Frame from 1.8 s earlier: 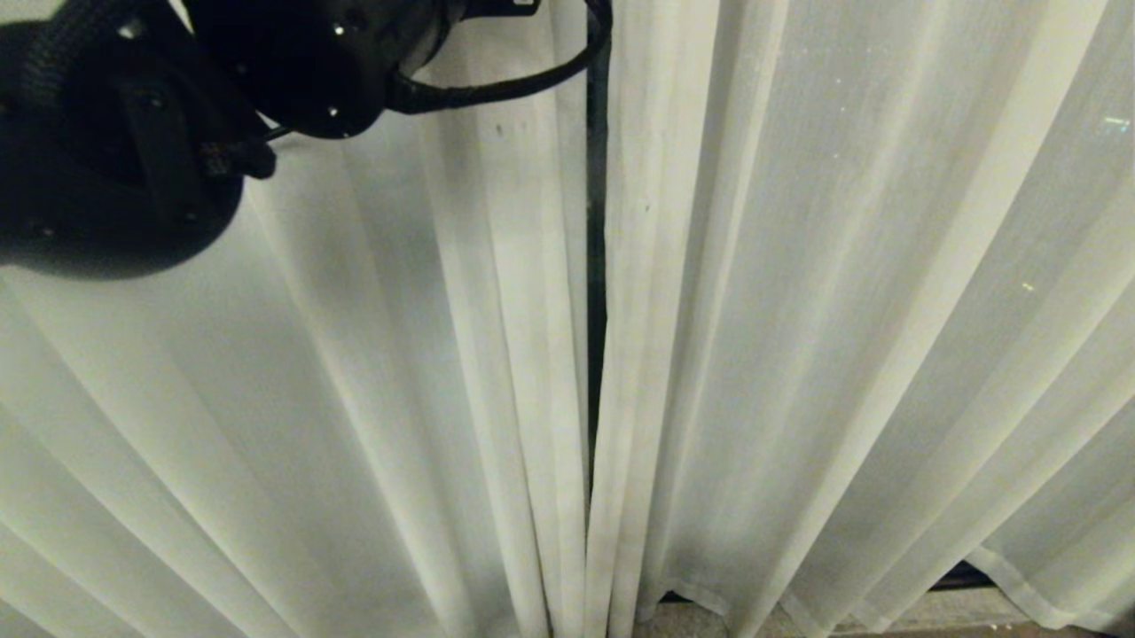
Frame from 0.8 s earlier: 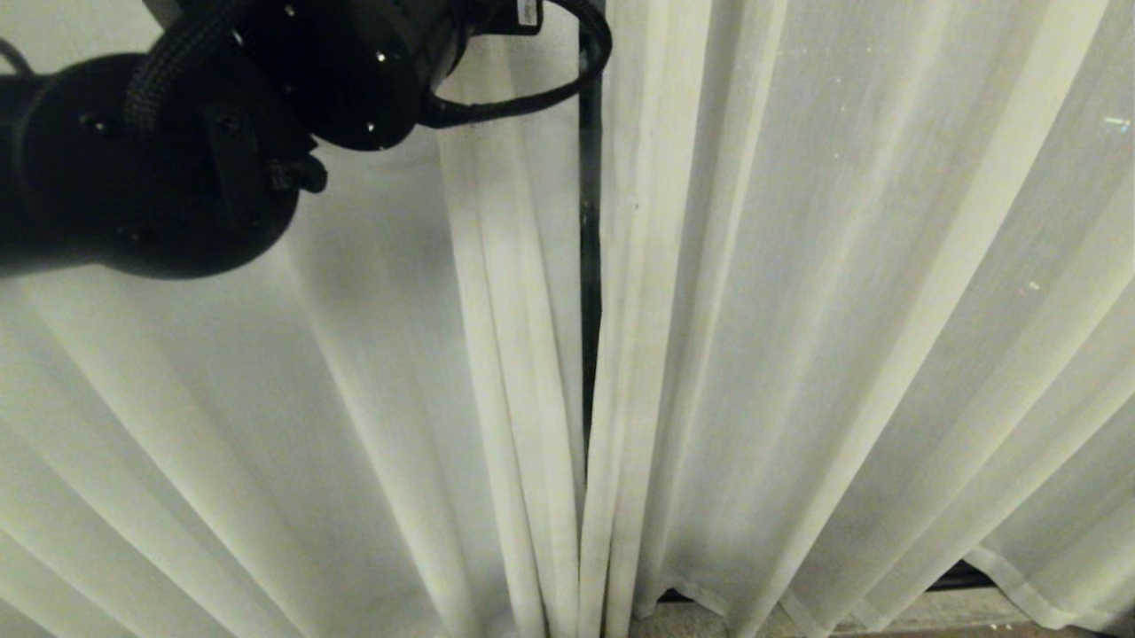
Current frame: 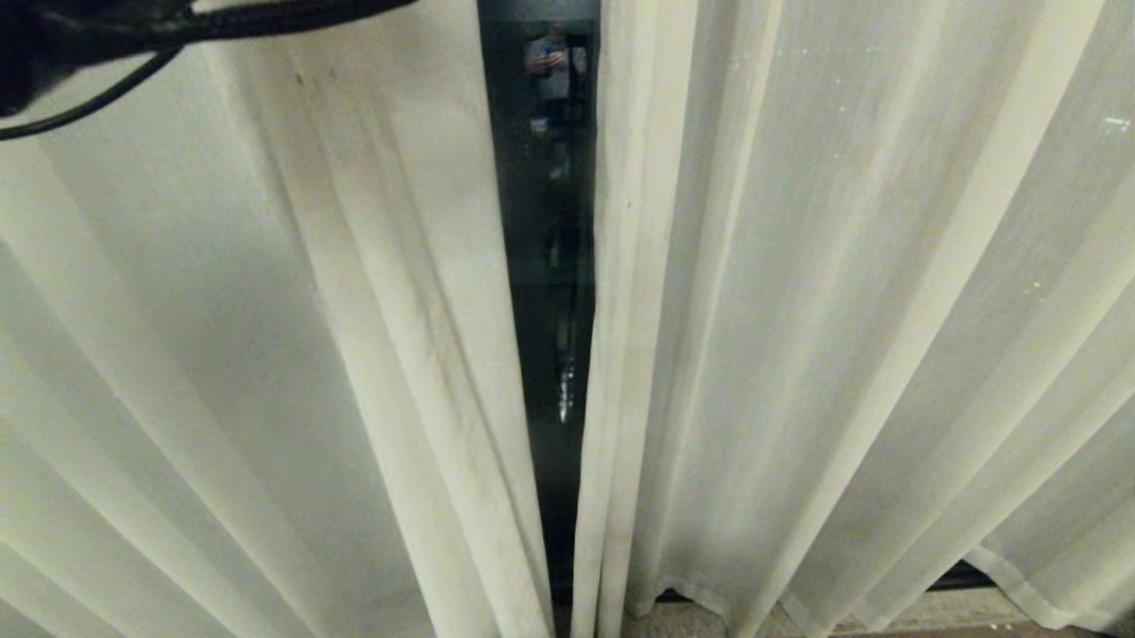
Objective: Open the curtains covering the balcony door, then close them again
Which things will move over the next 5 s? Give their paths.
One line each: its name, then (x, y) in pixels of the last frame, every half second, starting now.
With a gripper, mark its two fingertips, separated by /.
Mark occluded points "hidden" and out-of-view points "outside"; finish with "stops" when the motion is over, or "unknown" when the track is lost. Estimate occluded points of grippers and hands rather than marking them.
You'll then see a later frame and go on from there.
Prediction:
white sheer curtain: (259, 331) (202, 346) (178, 357) (167, 363) (150, 370) (137, 377) (136, 378) (146, 372) (169, 358) (200, 345) (214, 340)
white sheer curtain: (862, 305) (862, 305) (862, 305) (862, 305) (862, 305) (862, 305) (862, 305) (862, 305) (887, 315) (930, 334) (970, 359)

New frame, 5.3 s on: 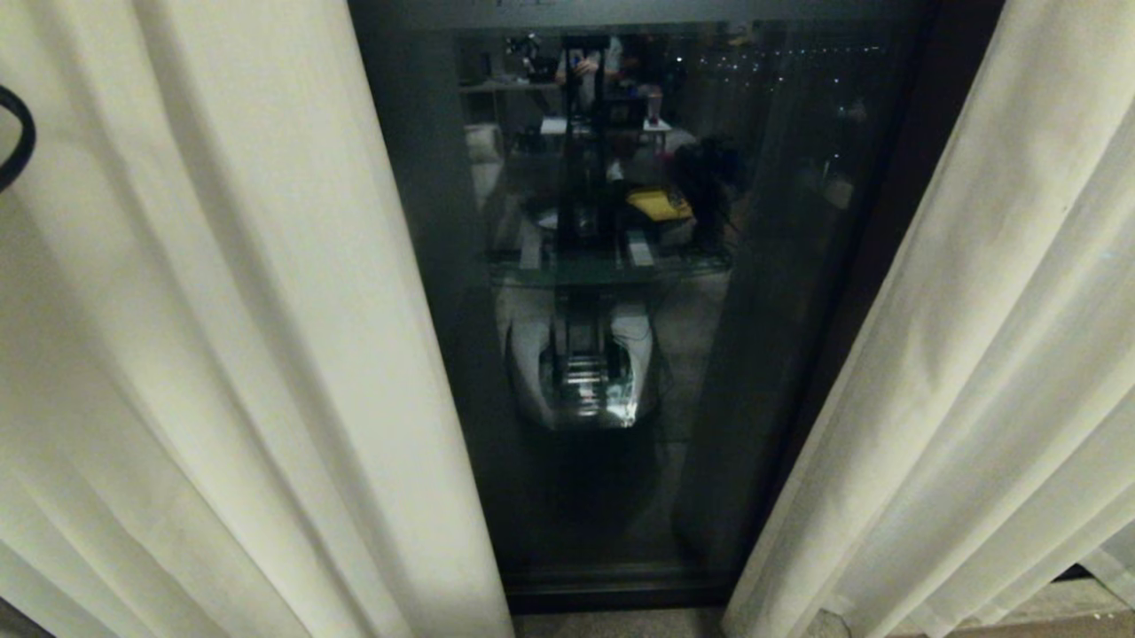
white sheer curtain: (216, 339) (218, 339) (219, 339) (208, 342) (193, 346) (191, 347) (194, 347) (188, 353) (157, 367) (121, 373) (104, 394)
white sheer curtain: (990, 374) (1023, 417) (1039, 458) (1044, 484) stops

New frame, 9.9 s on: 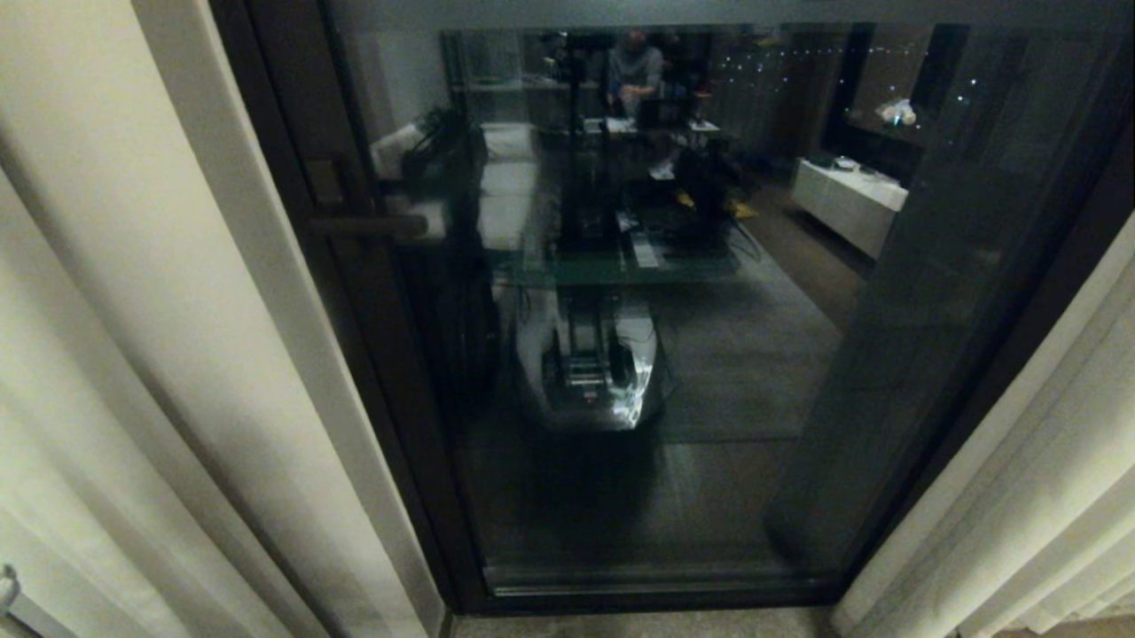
white sheer curtain: (94, 411) (94, 411) (94, 411) (94, 411) (94, 411) (93, 414) (86, 442) (76, 497) (65, 538) (58, 553) (57, 556)
white sheer curtain: (1043, 489) (1043, 489) (1043, 489) (1043, 489) (1043, 489) (1041, 485) (1031, 457) (1011, 404) (984, 361) (966, 343) (963, 340)

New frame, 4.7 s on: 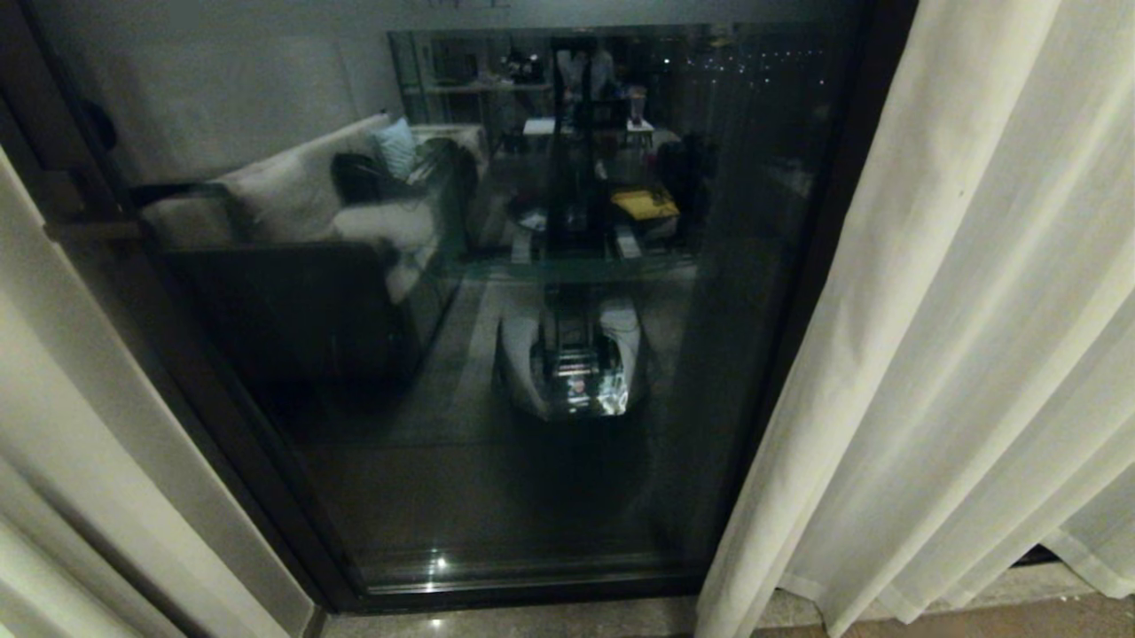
right gripper: outside outside outside outside outside outside outside outside (1103, 142)/(1096, 157) (1047, 82)/(1041, 96) (999, 31)/(995, 45)

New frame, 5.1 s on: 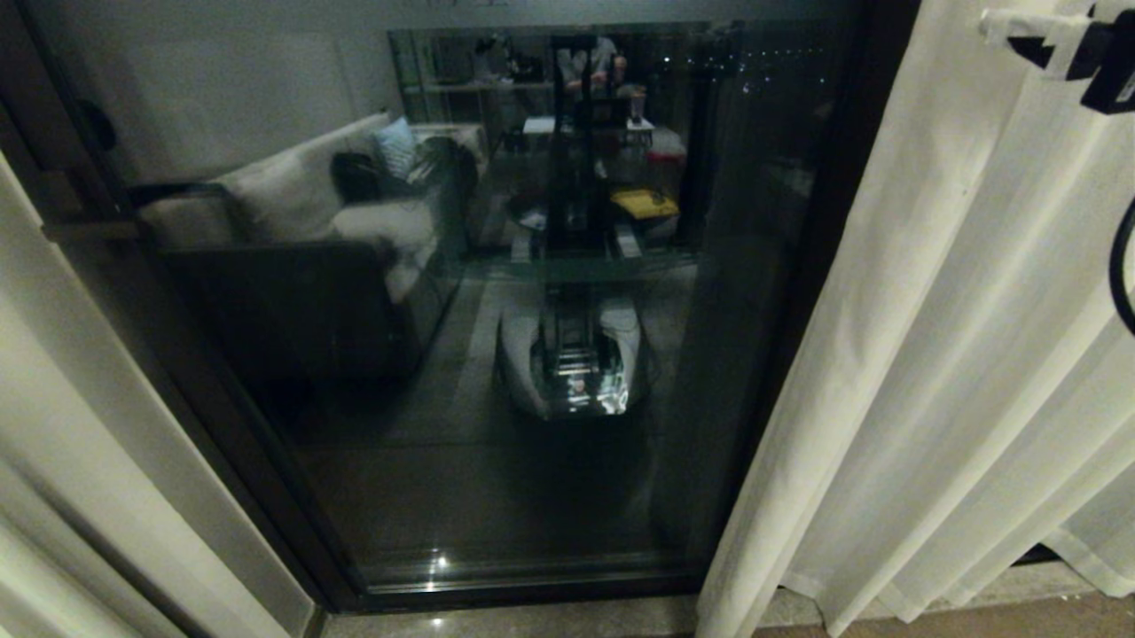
white sheer curtain: (57, 556) (57, 556) (57, 556) (57, 556) (57, 556) (57, 556) (57, 556) (57, 556) (57, 556) (48, 568) (38, 584)
white sheer curtain: (963, 340) (963, 340) (963, 340) (963, 340) (963, 340) (963, 340) (963, 340) (963, 339) (962, 339) (951, 339) (934, 337)
right gripper: (986, 18)/(982, 32) (938, 29)/(935, 42) (912, 33)/(908, 45) (916, 27)/(913, 39) (921, 21)/(917, 33) (935, 32)/(930, 44) (971, 29)/(967, 43) (986, 12)/(983, 24) (992, 5)/(988, 18) stops

